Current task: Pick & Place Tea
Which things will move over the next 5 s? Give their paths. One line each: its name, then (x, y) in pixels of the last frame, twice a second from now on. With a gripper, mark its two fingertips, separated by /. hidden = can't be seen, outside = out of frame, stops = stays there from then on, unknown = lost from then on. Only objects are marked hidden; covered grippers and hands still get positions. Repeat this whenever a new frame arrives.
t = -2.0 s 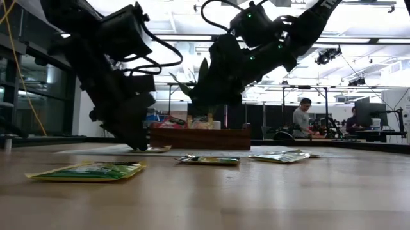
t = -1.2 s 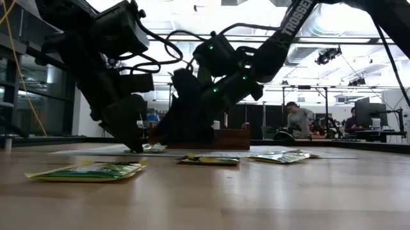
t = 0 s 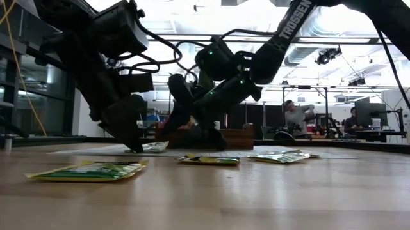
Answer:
green tea packet: (149, 148) (149, 148) (148, 148) (148, 148) (157, 128) (165, 109) (212, 86) (219, 93) (226, 100) (229, 111) (234, 122)
robot's left gripper: (126, 158)/(131, 163) (126, 158)/(131, 163) (126, 159)/(131, 163) (126, 156)/(130, 160) (118, 141)/(122, 143) (117, 109)/(122, 109) (122, 94)/(127, 93) (124, 92)/(130, 91) (128, 90)/(134, 88) stops
robot's right gripper: (159, 135)/(169, 146) (156, 138)/(165, 148) (158, 142)/(160, 144) (164, 141)/(164, 141) (164, 132)/(164, 132) (174, 92)/(174, 92) (244, 70)/(244, 70) (261, 70)/(261, 70) (252, 87)/(252, 87) (232, 101)/(232, 101) (237, 107)/(237, 107)

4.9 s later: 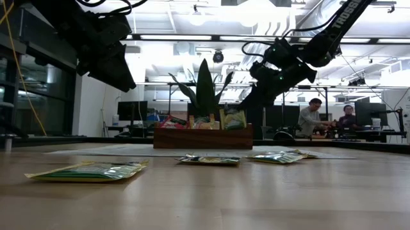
robot's left gripper: (129, 90)/(135, 87) (129, 90)/(135, 87) (129, 90)/(135, 87) (129, 90)/(135, 87) (135, 87)/(139, 82) (202, 86)/(203, 78) (261, 95)/(264, 91) (273, 122)/(283, 114) (291, 121)/(302, 112) (289, 158)/(301, 152) (286, 160)/(298, 154)
robot's right gripper: (237, 108)/(237, 108) (237, 109)/(237, 109) (236, 109)/(236, 109) (235, 107)/(237, 111) (255, 87)/(257, 95) (274, 95)/(276, 104) (292, 124)/(295, 132) (296, 128)/(299, 137) (295, 129)/(297, 136) (290, 126)/(295, 135) (292, 138)/(302, 147)

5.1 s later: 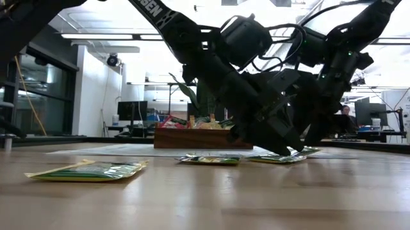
green tea packet: (297, 152) (297, 152) (298, 153) (298, 154) (297, 154) (297, 154) (294, 149) (286, 134) (280, 109) (267, 82) (252, 76)
robot's left gripper: (286, 160)/(298, 154) (286, 161)/(298, 155) (286, 161)/(298, 155) (286, 161)/(298, 156) (286, 161)/(298, 156) (286, 161)/(298, 156) (284, 157)/(295, 150) (285, 131)/(295, 122) (263, 89)/(270, 80) (237, 41)/(241, 30) (205, 2)/outside
robot's right gripper: (292, 139)/(303, 148) (284, 138)/(292, 147) (290, 142)/(291, 143) (290, 141)/(294, 147) (299, 147)/(302, 151) (297, 148)/(297, 148) (294, 145)/(294, 145) (289, 121)/(289, 121) (288, 94)/(288, 94) (278, 74)/(278, 74) (264, 41)/(264, 41)

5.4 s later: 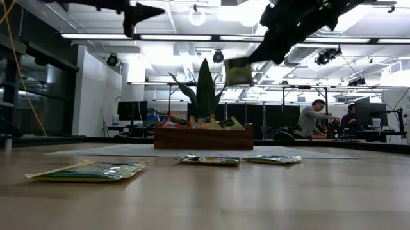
green tea packet: (238, 72) (232, 108) (233, 126) (233, 129) (232, 128) (231, 128) (232, 129) stops
robot's left gripper: (166, 10)/outside (141, 22)/(139, 7) (140, 27)/(138, 13) stops
robot's right gripper: (247, 60)/(247, 61) (237, 97)/(237, 97) (239, 114)/(239, 114) (241, 120)/(241, 120) (237, 116)/(237, 116) (236, 115)/(236, 115) (236, 115)/(236, 115) (236, 116)/(238, 116) (233, 111)/(234, 112) (231, 110)/(233, 111) (229, 116)/(232, 118)

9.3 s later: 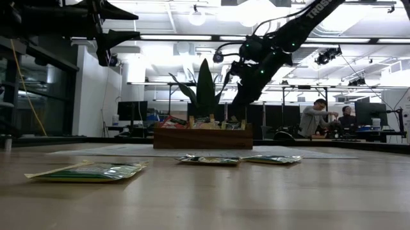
robot's right gripper: (230, 109)/(231, 111) (225, 118)/(225, 120) (226, 120)/(227, 121) (223, 118)/(223, 118) (222, 115)/(222, 115) (219, 110)/(219, 110) (222, 113)/(222, 113) (224, 114)/(224, 115) (226, 111)/(226, 112) (225, 106)/(225, 108) (219, 105)/(219, 106)

